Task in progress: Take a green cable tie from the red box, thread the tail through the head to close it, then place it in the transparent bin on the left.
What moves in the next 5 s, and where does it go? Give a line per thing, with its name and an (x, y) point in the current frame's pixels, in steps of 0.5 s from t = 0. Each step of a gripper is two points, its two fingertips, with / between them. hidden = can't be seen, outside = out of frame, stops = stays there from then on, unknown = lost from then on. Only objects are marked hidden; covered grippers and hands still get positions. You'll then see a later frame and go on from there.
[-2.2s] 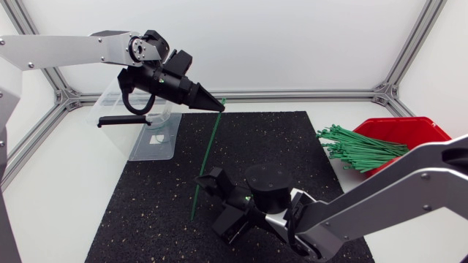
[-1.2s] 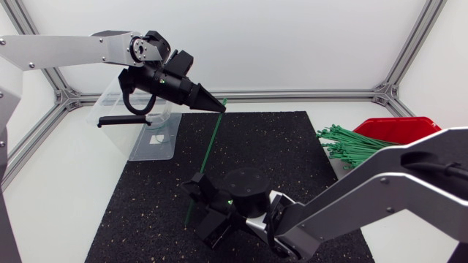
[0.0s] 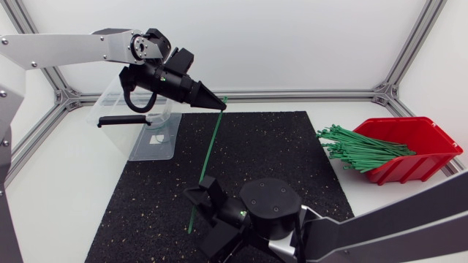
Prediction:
green cable tie: (206, 161) (208, 161) (209, 167) (210, 169) (211, 170) (211, 170) (211, 168) (214, 160) (215, 154) stops
robot's left gripper: (227, 109)/(227, 109) (228, 108)/(228, 108) (232, 113)/(232, 113) (235, 115)/(235, 115) (235, 115)/(235, 115) (235, 116)/(235, 116) (236, 117)/(236, 117) (229, 122)/(229, 122) stops
robot's right gripper: (187, 196)/(183, 190) (191, 200)/(188, 194) (193, 197)/(190, 191) (193, 208)/(190, 203) (193, 217)/(190, 213) (195, 212)/(194, 209) (192, 207)/(192, 207) (194, 187)/(194, 187) (196, 177)/(196, 177) (193, 174)/(193, 174) (204, 171)/(204, 171)

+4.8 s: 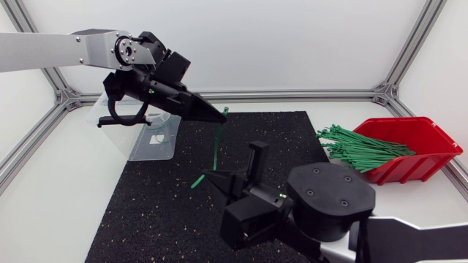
green cable tie: (215, 153) (217, 149) (217, 146) (211, 152) (210, 165) (210, 172) (208, 176) (208, 175) (210, 173) (213, 167) (215, 160)
robot's left gripper: (227, 123)/(227, 123) (227, 122)/(227, 122) (224, 124)/(224, 124) (209, 130)/(209, 130) (212, 146)/(212, 146) (209, 152)/(209, 152) (205, 155)/(205, 155) (206, 153)/(206, 153) (204, 148)/(204, 148) (211, 145)/(211, 145) (213, 141)/(213, 141)
robot's right gripper: (201, 172)/(201, 172) (207, 178)/(207, 178) (213, 172)/(213, 172) (216, 183)/(216, 183) (216, 191)/(216, 191) (215, 189)/(215, 189) (209, 194)/(209, 194) (210, 196)/(210, 196) (214, 192)/(214, 192) (214, 187)/(214, 187) (215, 181)/(215, 181)

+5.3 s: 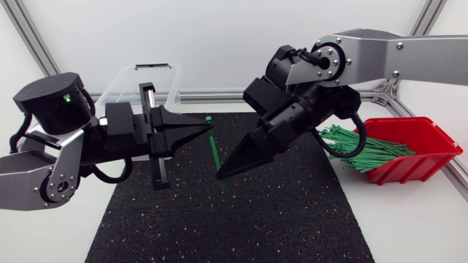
green cable tie: (216, 156) (217, 159) (218, 162) (220, 165) (222, 168) (223, 169) (222, 167) (220, 165) (216, 167) (219, 173) (220, 174)
robot's left gripper: (214, 126)/(214, 126) (216, 128)/(216, 128) (216, 136)/(216, 136) (218, 141)/(218, 141) (223, 155)/(223, 155) (225, 159)/(225, 159) (225, 157)/(225, 157) (224, 155)/(224, 155) (218, 155)/(218, 155) (222, 159)/(222, 159) (224, 161)/(224, 161)
robot's right gripper: (214, 181)/(214, 181) (213, 180)/(213, 180) (214, 177)/(214, 177) (214, 175)/(214, 175) (216, 172)/(216, 172) (216, 172)/(216, 172) (213, 172)/(213, 172) (209, 184)/(207, 169) (219, 183)/(222, 160) (220, 165)/(226, 139) (211, 154)/(218, 130)

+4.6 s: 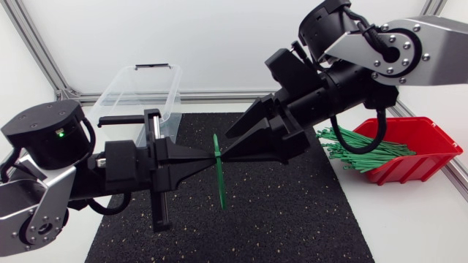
green cable tie: (220, 174) (220, 175) (222, 176) (223, 178) (226, 181) (233, 187) (234, 188) (215, 158) (178, 90) (147, 70) (152, 105)
robot's left gripper: (223, 160)/(223, 160) (224, 162)/(224, 162) (225, 162)/(225, 162) (225, 163)/(225, 163) (225, 163)/(225, 163) (234, 174)/(234, 174) (241, 180)/(241, 180) (222, 164)/(222, 164) (178, 78)/(178, 78) (140, 53)/(141, 54) (129, 58)/(146, 75)
robot's right gripper: (218, 162)/(224, 137) (210, 151)/(216, 130) (210, 144)/(212, 139) (207, 146)/(208, 146) (210, 146)/(210, 146) (214, 145)/(214, 145) (215, 143)/(215, 143) (215, 155)/(219, 139) (243, 148)/(253, 128) (262, 141)/(275, 121) (271, 141)/(284, 119)

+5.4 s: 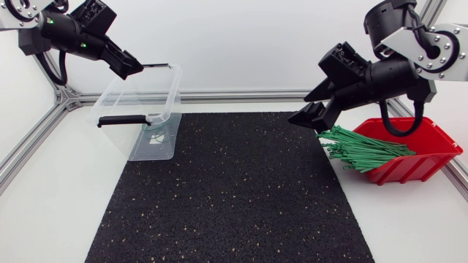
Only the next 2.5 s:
robot's left gripper: (122, 52)/(145, 70) (86, 37)/(124, 58) (76, 83)/(118, 95) (72, 115)/(114, 126) (65, 137)/(108, 146) (59, 160)/(101, 163)
robot's right gripper: (284, 124)/(301, 102) (315, 115)/(339, 92) (344, 117)/(379, 98) (368, 124)/(414, 111) (369, 144)/(415, 137) (365, 159)/(408, 157)

